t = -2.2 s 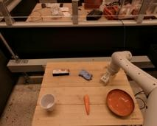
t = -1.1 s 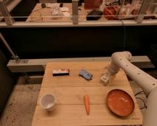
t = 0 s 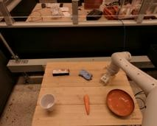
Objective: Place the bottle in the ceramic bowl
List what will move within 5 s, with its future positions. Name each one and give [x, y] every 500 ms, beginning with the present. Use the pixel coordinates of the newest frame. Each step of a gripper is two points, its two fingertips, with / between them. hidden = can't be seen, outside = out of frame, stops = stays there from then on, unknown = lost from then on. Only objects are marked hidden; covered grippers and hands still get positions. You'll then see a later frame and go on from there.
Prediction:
robot's right gripper: [110, 81]/[103, 69] [110, 81]/[103, 69] [110, 81]/[103, 69] [110, 82]/[103, 69] [110, 82]/[103, 69] [109, 82]/[103, 69] [109, 82]/[103, 70] [109, 81]/[103, 70] [108, 80]/[104, 72] [106, 76]/[105, 75] [106, 76]/[106, 75]

